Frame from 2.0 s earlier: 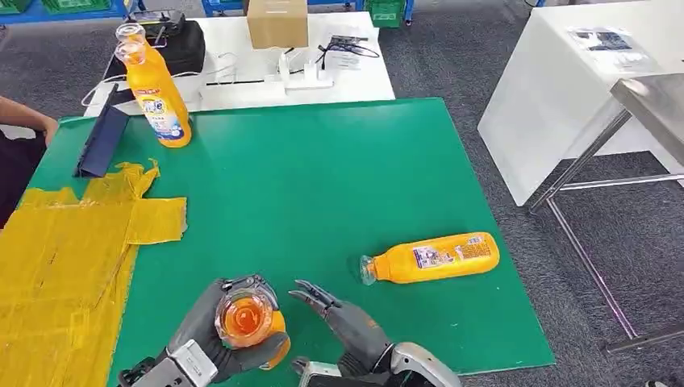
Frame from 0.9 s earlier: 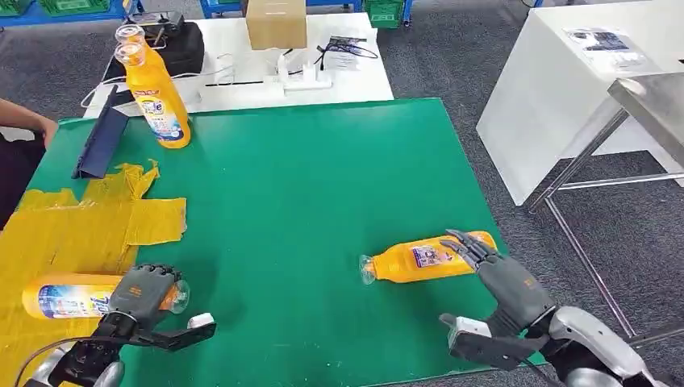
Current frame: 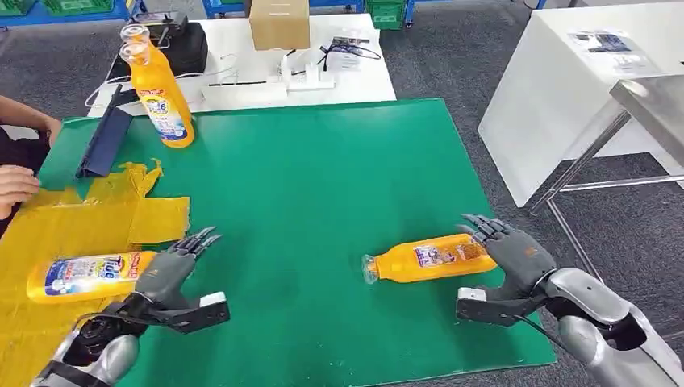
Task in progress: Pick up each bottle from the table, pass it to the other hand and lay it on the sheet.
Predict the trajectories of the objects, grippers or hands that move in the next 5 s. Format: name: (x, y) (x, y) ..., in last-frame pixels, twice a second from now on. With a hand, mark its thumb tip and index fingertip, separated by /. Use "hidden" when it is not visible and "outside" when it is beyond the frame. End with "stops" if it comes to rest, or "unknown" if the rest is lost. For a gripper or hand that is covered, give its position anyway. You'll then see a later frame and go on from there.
orange detergent bottle: (104, 275) (81, 274) hidden hidden hidden (1, 224) (4, 218) (36, 191) (110, 139) (144, 118) (144, 117)
orange detergent bottle: (433, 259) (433, 259) (427, 254) (421, 249) (415, 245) (424, 271) (438, 294) (438, 276) (447, 225) (448, 209) (378, 249)
left robot hand: (195, 301)/(220, 235) (232, 301)/(227, 228) (239, 308)/(235, 231) (246, 314)/(243, 234) (253, 320)/(251, 237) (261, 314)/(262, 232) (270, 313)/(274, 230) (262, 318)/(267, 238) (239, 326)/(244, 251) (218, 324)/(230, 253) (231, 320)/(248, 243)
right robot hand: (465, 293)/(456, 226) (466, 293)/(465, 231) (457, 285)/(458, 227) (447, 277)/(451, 224) (438, 268)/(444, 220) (448, 281)/(441, 234) (464, 295)/(454, 255) (453, 288)/(454, 259) (423, 267)/(438, 248) (406, 268)/(425, 249) (359, 317)/(376, 283)
human hand on the left: (32, 172)/(41, 183) (61, 250)/(51, 282) outside outside outside outside outside outside (125, 94)/(141, 109) (130, 96)/(150, 110) (77, 124)/(94, 137)

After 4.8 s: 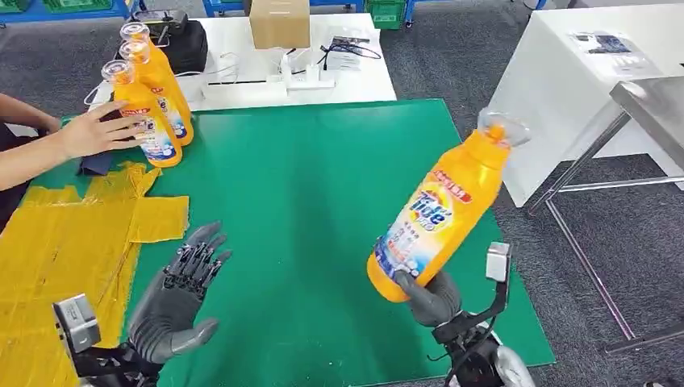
orange detergent bottle: (444, 212) (280, 305) (268, 307) (269, 322) (266, 335) (259, 347) (252, 360) (251, 368) (250, 369) (249, 367) (247, 362)
left robot hand: (216, 322)/(231, 253) (254, 317)/(274, 227) (265, 307)/(282, 204) (276, 333)/(301, 239) (274, 353)/(310, 268) (254, 364)/(306, 287) (234, 375)/(301, 307) (221, 376)/(302, 312) (221, 372)/(264, 338) (221, 369)/(254, 343) (220, 363)/(252, 338)
right robot hand: (398, 276)/(419, 254) (300, 378)/(312, 325) (273, 383)/(286, 326) (284, 385)/(288, 336) (289, 385)/(286, 345) (286, 385)/(281, 354) (282, 385)/(275, 362) (283, 385)/(273, 368) (283, 385)/(273, 369) (283, 385)/(273, 368) (288, 385)/(270, 360)
human hand on the left: (126, 103)/(149, 117) (3, 157)/(13, 168) (19, 202)/(13, 212) outside outside outside outside outside outside outside outside

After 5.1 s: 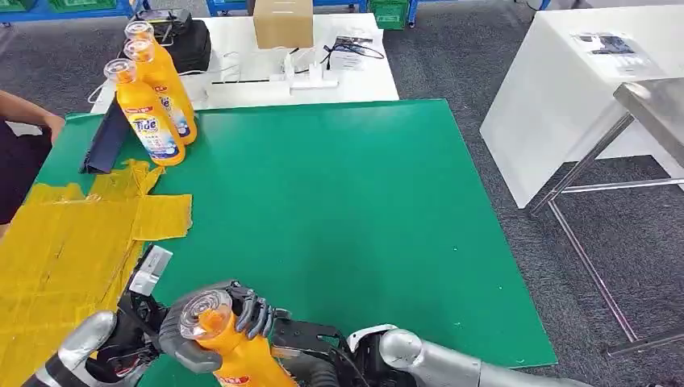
orange detergent bottle: (247, 360) (249, 370) (247, 368) (230, 337) (213, 290) (198, 257) (163, 225) (120, 205) (105, 233) (90, 261) (100, 267)
left robot hand: (219, 361)/(251, 337) (232, 362)/(252, 341) (229, 358)/(248, 338) (215, 304)/(229, 287) (192, 249)/(206, 238) (174, 218)/(184, 210) (151, 190)/(147, 178) (130, 185)/(119, 164) (137, 234)/(141, 207) (144, 283)/(162, 250) (158, 281)/(177, 247)
right robot hand: (289, 385)/(269, 358) (299, 371)/(271, 344) (312, 361)/(279, 344) (322, 358)/(294, 347) (329, 359)/(304, 350) (333, 363)/(308, 353) (340, 371)/(315, 359) (343, 378)/(318, 364) (336, 375)/(310, 363) (328, 373)/(302, 362) (329, 375)/(303, 364)

